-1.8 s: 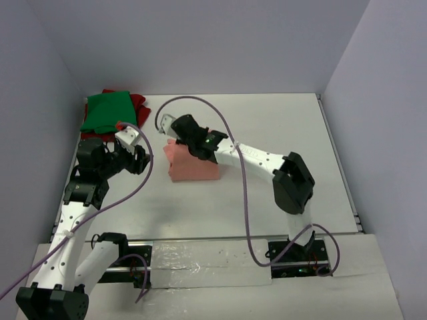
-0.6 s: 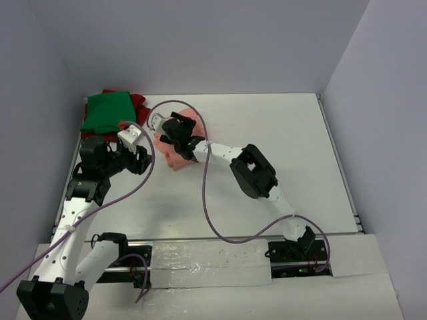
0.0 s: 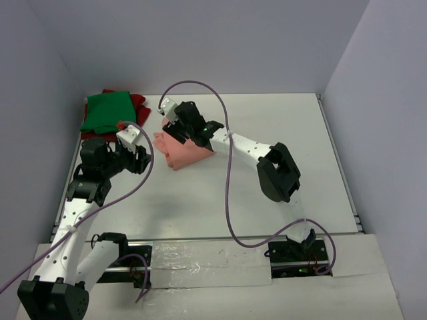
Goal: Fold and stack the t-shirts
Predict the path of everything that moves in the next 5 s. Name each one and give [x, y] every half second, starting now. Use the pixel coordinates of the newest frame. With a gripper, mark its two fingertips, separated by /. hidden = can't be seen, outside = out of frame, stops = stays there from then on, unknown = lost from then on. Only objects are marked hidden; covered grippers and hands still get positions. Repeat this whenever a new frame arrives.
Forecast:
pink folded t-shirt: [183, 140] [183, 140] [183, 145] [183, 166] [192, 165] [201, 163] [208, 161] [208, 160] [212, 154] [217, 152] [216, 159]
left gripper: [151, 158]/[142, 149] [143, 150]/[133, 144] [140, 148]/[129, 142] [134, 145]/[121, 141] [130, 144]/[117, 141] [126, 143]/[112, 141] [124, 143]/[110, 141] [124, 143]/[110, 141] stops
right gripper: [163, 129]/[177, 119] [173, 129]/[183, 122] [185, 159]/[190, 155] [181, 181]/[187, 177] [180, 173]/[188, 169] [179, 165]/[188, 161] [166, 178]/[177, 166] [165, 195]/[168, 171] [175, 197]/[176, 169] [183, 198]/[185, 172] [186, 207]/[184, 176]

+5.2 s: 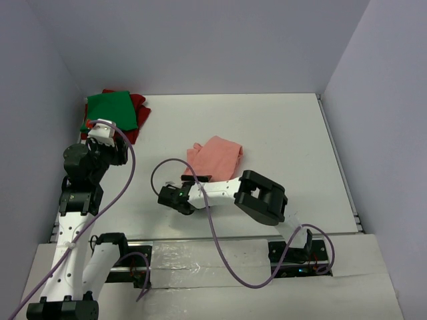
pink folded t-shirt: [213, 162] [213, 162] [213, 162] [212, 156] [209, 148] [204, 139] [186, 127] [176, 126] [167, 128] stops
left gripper: [127, 145]/[113, 143] [127, 145]/[113, 143] [127, 145]/[113, 143] [127, 146]/[113, 143] [127, 146]/[113, 143] [127, 147]/[113, 143] [124, 146]/[110, 143] [126, 147]/[112, 144] [129, 148]/[115, 144] [147, 158]/[137, 150] [156, 159]/[148, 150]
right gripper: [185, 211]/[181, 177] [176, 211]/[179, 178] [177, 213]/[177, 179] [178, 197]/[179, 169] [176, 177]/[181, 159] [172, 157]/[180, 148] [160, 138]/[170, 131] [153, 144]/[164, 133] [147, 155]/[159, 140] [182, 138]/[193, 128] [227, 133]/[239, 128]

